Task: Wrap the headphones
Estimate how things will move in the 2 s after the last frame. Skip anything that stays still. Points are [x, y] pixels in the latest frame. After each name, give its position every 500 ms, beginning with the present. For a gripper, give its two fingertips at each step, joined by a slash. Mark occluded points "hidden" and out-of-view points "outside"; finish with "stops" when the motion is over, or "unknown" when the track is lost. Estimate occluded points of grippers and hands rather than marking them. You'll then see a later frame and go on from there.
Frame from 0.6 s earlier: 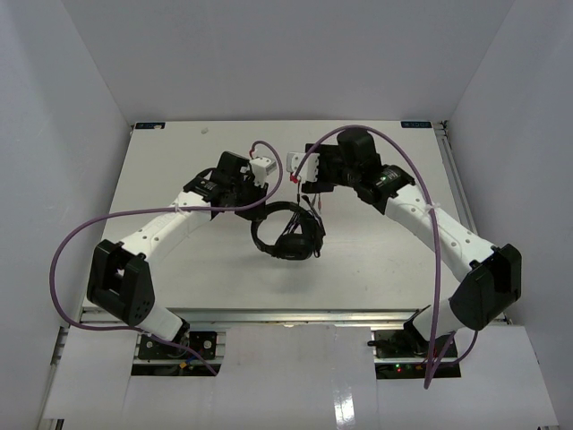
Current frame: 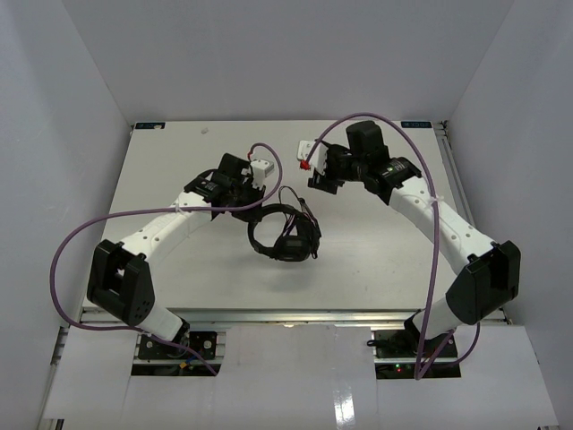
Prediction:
black headphones with cable: [285, 231] [289, 212] [291, 200] stops
robot's left gripper: [259, 218]/[261, 219] [260, 198]/[262, 198] [260, 189]/[268, 191] [249, 182]/[269, 186] [235, 190]/[260, 201]
robot's right gripper: [310, 182]/[314, 160] [320, 185]/[328, 164] [328, 204]/[337, 184] [334, 207]/[345, 184] [357, 209]/[381, 191]

